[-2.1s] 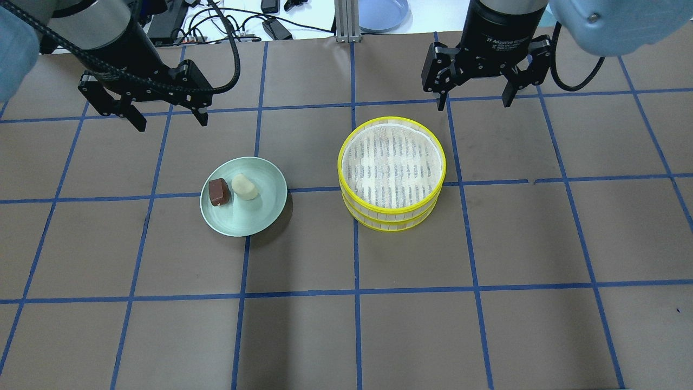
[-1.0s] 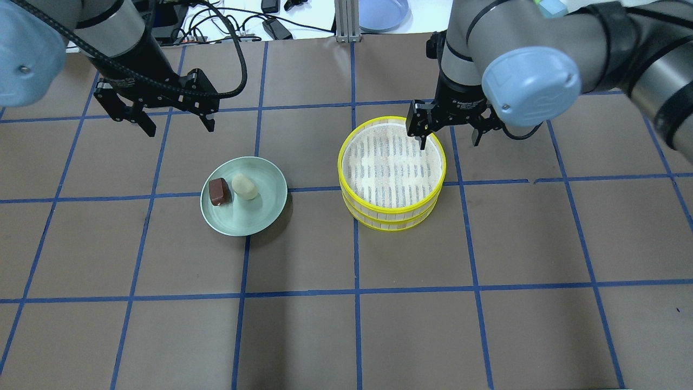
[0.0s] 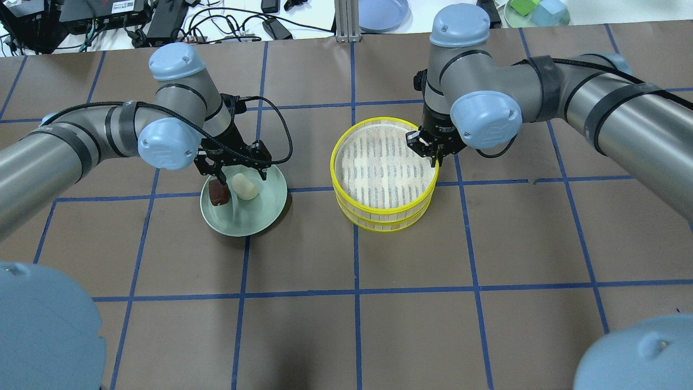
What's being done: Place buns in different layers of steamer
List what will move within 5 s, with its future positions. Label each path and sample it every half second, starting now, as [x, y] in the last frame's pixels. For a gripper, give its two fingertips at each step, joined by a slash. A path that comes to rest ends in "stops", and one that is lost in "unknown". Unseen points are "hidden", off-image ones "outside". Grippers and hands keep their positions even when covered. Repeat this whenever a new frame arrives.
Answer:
yellow-rimmed steamer tray: [384, 169] [416, 155] [467, 148] [525, 147] [534, 149] [534, 150] [531, 150] [498, 144] [431, 149] [395, 158] [389, 164]
white bun: [245, 186] [250, 188] [273, 175] [306, 152] [360, 163] [363, 173] [358, 180] [364, 177] hidden hidden hidden
robot's left gripper: [227, 182]/[264, 178] [234, 188]/[268, 183] [251, 180]/[259, 179] [300, 146]/[306, 145] [357, 157]/[361, 156] [371, 172]/[378, 170] [357, 167]/[394, 155] [300, 137]/[340, 130] [213, 161]/[252, 157] [201, 194]/[239, 189] [208, 201]/[241, 197]
robot's right gripper: [431, 163]/[439, 162] [457, 149]/[461, 149] [523, 138]/[526, 138] [578, 138]/[582, 138] [584, 141]/[588, 140] [584, 142]/[588, 142] [583, 142]/[587, 141] [554, 136]/[557, 136] [481, 143]/[485, 143] [444, 157]/[448, 157] [437, 163]/[440, 163]

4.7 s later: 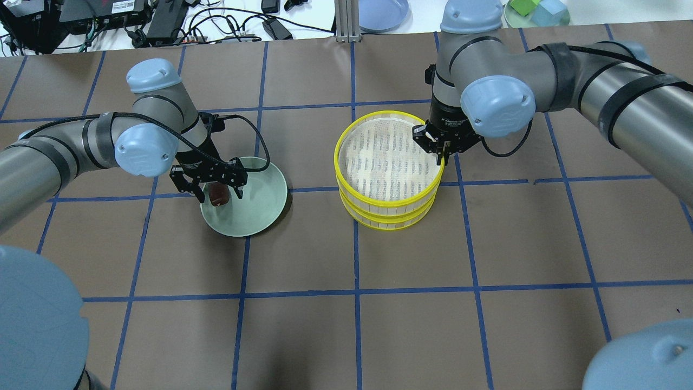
brown bun: [219, 193] [220, 189] [223, 184] [264, 160] [308, 140] [357, 156] [376, 168] stops
robot's left gripper: [204, 200]/[240, 196] [218, 200]/[235, 198] [222, 190]/[229, 190] [232, 153]/[238, 152] [307, 145]/[312, 143] [366, 164]/[371, 162] [373, 177]/[390, 169] [356, 164]/[396, 147] [291, 126]/[335, 115] [210, 106]/[261, 101] [154, 102]/[210, 97]
robot's right gripper: [440, 161]/[443, 161] [437, 165]/[440, 165] [430, 160]/[452, 160] [431, 126]/[480, 126] [444, 102]/[503, 102] [447, 102]/[507, 102] [449, 113]/[508, 113] stops

